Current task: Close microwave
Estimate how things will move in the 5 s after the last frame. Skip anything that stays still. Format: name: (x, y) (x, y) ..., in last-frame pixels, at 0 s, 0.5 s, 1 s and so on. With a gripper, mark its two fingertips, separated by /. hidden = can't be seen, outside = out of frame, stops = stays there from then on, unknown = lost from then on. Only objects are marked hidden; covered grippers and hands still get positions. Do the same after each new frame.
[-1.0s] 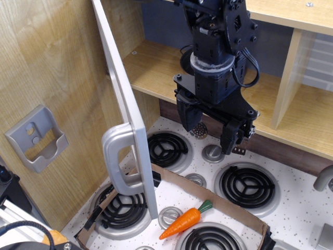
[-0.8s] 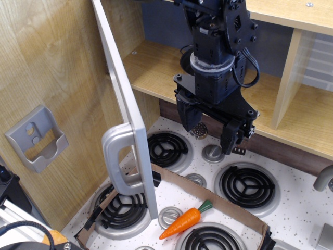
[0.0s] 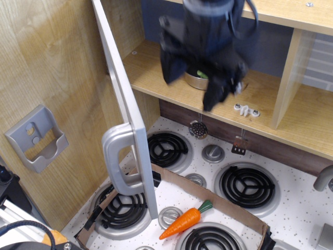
grey microwave door: (123, 96) (123, 96) (123, 96) (125, 95) (135, 93) (164, 82) (182, 70) (190, 62) (191, 60) stops
black robot gripper: (169, 83)/(207, 110) (121, 57)/(159, 87) (64, 43)/(100, 76) (55, 72)/(87, 103) (88, 79)/(118, 108) (135, 68)/(165, 93) (168, 65)/(198, 86) (180, 56)/(213, 75) (181, 54)/(219, 70) (187, 41)/(226, 59) (189, 39)/(232, 55)

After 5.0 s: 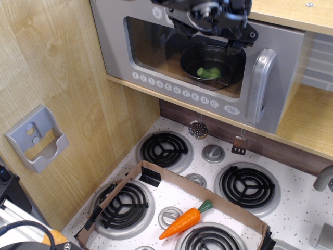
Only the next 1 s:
black robot gripper: (189, 39)/(232, 55) (182, 70)/(226, 89) (162, 94)/(210, 114)

